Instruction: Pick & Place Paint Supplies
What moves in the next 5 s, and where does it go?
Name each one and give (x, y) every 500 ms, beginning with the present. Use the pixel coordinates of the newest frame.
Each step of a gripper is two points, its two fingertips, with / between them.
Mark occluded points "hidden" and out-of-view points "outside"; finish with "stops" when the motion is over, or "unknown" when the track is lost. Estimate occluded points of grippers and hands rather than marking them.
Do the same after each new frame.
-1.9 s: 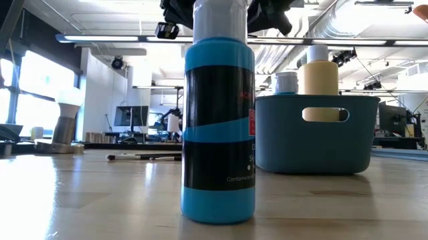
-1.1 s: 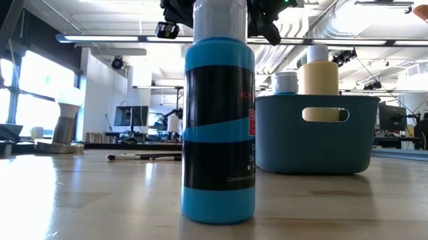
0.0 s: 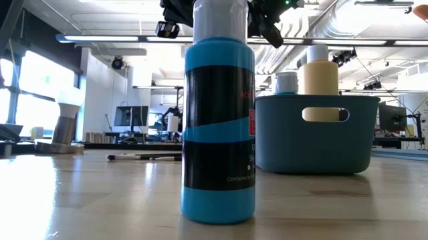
robot's left gripper: (193, 26)/(193, 24) (184, 23)/(188, 12) (181, 28)/(185, 19) (192, 29)/(195, 20) (220, 17)/(222, 9) outside outside outside outside outside outside
robot's right gripper: (237, 37)/(237, 36) (241, 38)/(241, 37) outside outside outside outside outside stops

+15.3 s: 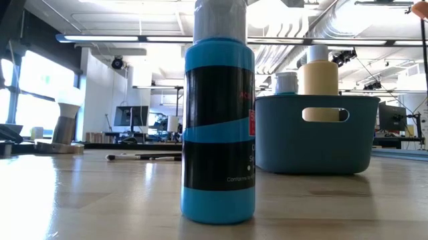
robot's left gripper: outside outside outside outside outside outside outside (157, 9)/(161, 5) (166, 8)/outside outside (144, 20)/(138, 9)

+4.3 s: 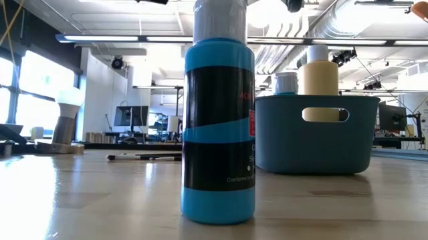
robot's left gripper: (169, 4)/outside (150, 3)/outside (147, 19)/(143, 5) (154, 31)/(154, 19) (150, 56)/(149, 47) (137, 78)/(135, 73) (134, 107)/(131, 104) (123, 133)/(120, 131) (128, 147)/(125, 147) (128, 149)/(124, 151) (127, 150)/(124, 152)

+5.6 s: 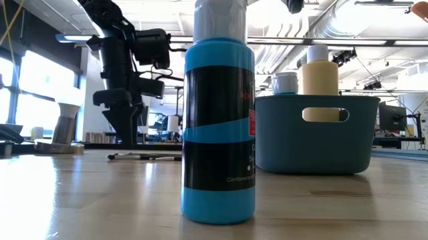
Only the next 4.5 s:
robot's left gripper: (134, 141)/(130, 143) (134, 141)/(132, 140) (138, 146)/(136, 145) (134, 157)/(131, 157) (132, 158)/(132, 157) (131, 158)/(131, 158) (128, 162)/(128, 162) (144, 135)/(144, 135) (150, 94)/(150, 94) (174, 48)/(174, 48)

